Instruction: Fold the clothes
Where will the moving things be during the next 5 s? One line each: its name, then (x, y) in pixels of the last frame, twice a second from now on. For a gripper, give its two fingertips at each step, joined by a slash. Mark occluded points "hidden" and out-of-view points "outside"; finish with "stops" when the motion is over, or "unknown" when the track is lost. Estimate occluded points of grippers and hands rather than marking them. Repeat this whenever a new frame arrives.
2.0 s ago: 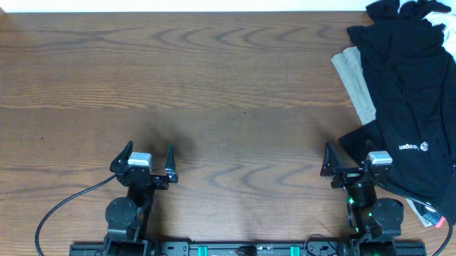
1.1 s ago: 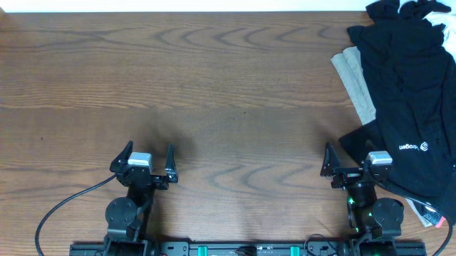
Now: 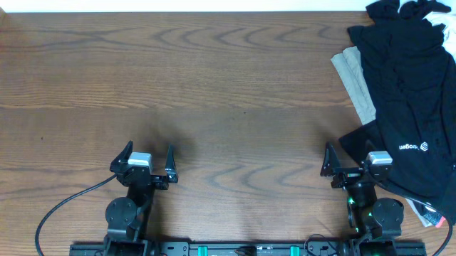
black polo shirt with white logo: (412, 114) (412, 114) (412, 114) (412, 114) (412, 114) (412, 114) (412, 114) (412, 113) (413, 108) (390, 98) (345, 106)
robot's left gripper: (132, 143)/(170, 146) (132, 143)/(170, 146) (132, 143)/(170, 146) (136, 152)/(172, 153) (132, 159)/(169, 158) (139, 163)/(175, 163) stops
robot's right gripper: (330, 143)/(367, 142) (330, 143)/(367, 142) (329, 143)/(365, 142) (331, 142)/(368, 144) (336, 133)/(376, 137) (341, 139)/(378, 147) (338, 137)/(367, 144) (360, 139)/(360, 139) (364, 124)/(364, 124) (299, 105)/(299, 105) (218, 97)/(223, 93)

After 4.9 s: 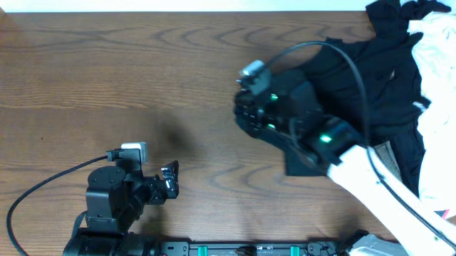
black polo shirt with white logo: (349, 107) (328, 105) (328, 105) (328, 105) (328, 105) (298, 102) (232, 107) (216, 108) (215, 108) (215, 108) (204, 112)
robot's left gripper: (140, 164)/(176, 163) (140, 160)/(176, 159) (179, 135)/(209, 129) (215, 131)/(239, 119) (223, 117)/(224, 117) (191, 101)/(191, 101) (110, 111)/(131, 90) (178, 171)/(202, 153) (214, 140)/(231, 134) (211, 160)/(228, 151) (153, 165)/(166, 149)
robot's right gripper: (232, 99)/(233, 99) (234, 93)/(267, 79) (325, 117)/(366, 119) (338, 123)/(380, 128) (338, 126)/(380, 132) stops

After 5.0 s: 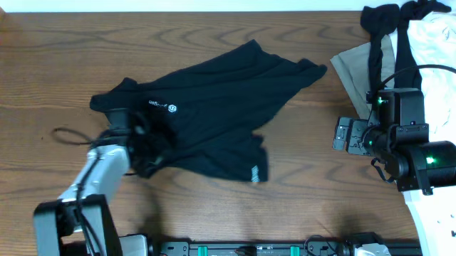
black polo shirt with white logo: (204, 112) (197, 119) (197, 119) (197, 119) (197, 119) (197, 119) (197, 120) (190, 127) (185, 129) stops
robot's left gripper: (153, 165)/(166, 149) (110, 164)/(120, 144) (159, 173)/(181, 153) (166, 199)/(186, 178) (170, 193)/(187, 174) (175, 186)/(183, 176) (178, 191)/(179, 191) (130, 188)/(130, 188) (122, 190)/(123, 190) stops
robot's right gripper: (338, 127)/(381, 133) (332, 123)/(373, 128) (325, 124)/(363, 128) (324, 125)/(362, 128) (324, 125)/(362, 128) (324, 125)/(362, 129) (324, 126)/(362, 129) (318, 118)/(355, 121) (294, 125)/(325, 125) (284, 129)/(311, 127) (287, 138)/(311, 137)

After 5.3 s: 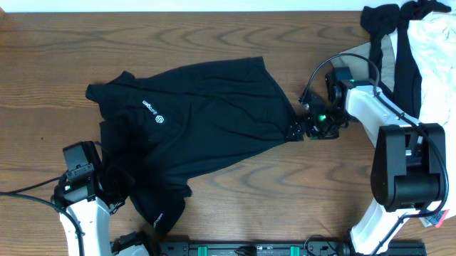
black polo shirt with white logo: (185, 129) (185, 129) (185, 129) (188, 130) (202, 134) (216, 138) (233, 144) (233, 138) (236, 71) (232, 60) (232, 96)
robot's left gripper: (122, 190)/(123, 190) (122, 190)/(123, 190) (122, 190)/(123, 190) (123, 191)/(123, 190) (140, 175)/(140, 174) (116, 143)/(117, 142) (91, 125)/(92, 125) (90, 95)/(91, 94) (115, 13)/(116, 13) (117, 33)/(118, 33) (155, 131)/(155, 131)
robot's right gripper: (287, 138)/(311, 138) (285, 136)/(305, 134) (287, 137)/(299, 135) (294, 142)/(294, 142) (309, 130)/(309, 130) (351, 131)/(351, 131) (400, 101)/(400, 101) (395, 82)/(395, 82) (359, 33)/(359, 33) (393, 30)/(393, 30) (354, 122)/(354, 122)

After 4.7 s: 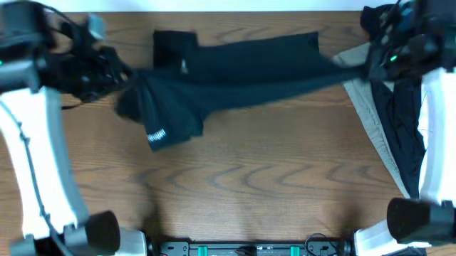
black polo shirt with white logo: (224, 80) (237, 107) (239, 110) (242, 119) (241, 120) (241, 121) (241, 121) (241, 120) (239, 114) (238, 110) (239, 110)
robot's left gripper: (136, 79)/(136, 78) (161, 159)/(161, 159) (163, 173)/(163, 172) (154, 182)/(169, 174) (136, 152)/(162, 143) (128, 137)/(153, 126) (141, 136)/(159, 130) (151, 133)/(152, 133) (124, 89)/(125, 89) (118, 113)/(133, 108) (156, 153)/(170, 148)
robot's right gripper: (371, 73)/(371, 73) (352, 135)/(352, 135) (358, 145)/(358, 145) (366, 151)/(366, 151) stops

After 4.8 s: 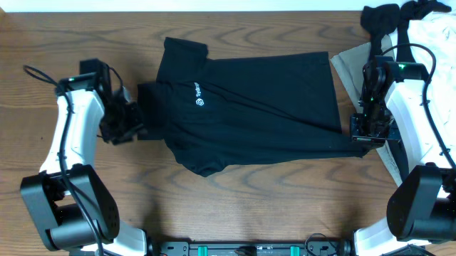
black polo shirt with white logo: (239, 110) (239, 110) (240, 110) (241, 111) (240, 116) (239, 121) (240, 121) (239, 118) stops
robot's left gripper: (134, 139)/(148, 133) (173, 164)/(186, 160) (178, 163)/(186, 160) (178, 158)/(179, 158) (158, 160)/(159, 160) (151, 155)/(152, 155) (147, 159)/(148, 159) (150, 134)/(151, 133) (159, 124)/(159, 124) (153, 127)/(172, 122) (149, 151)/(171, 145)
robot's right gripper: (367, 148)/(367, 148) (367, 148)/(367, 148) (367, 148)/(367, 148) (367, 148)/(367, 148) (361, 147)/(361, 147) (368, 148)/(368, 148) (369, 148)/(369, 148) (361, 134)/(361, 134) (352, 127)/(352, 127) (340, 112)/(353, 115) (332, 116)/(343, 118)

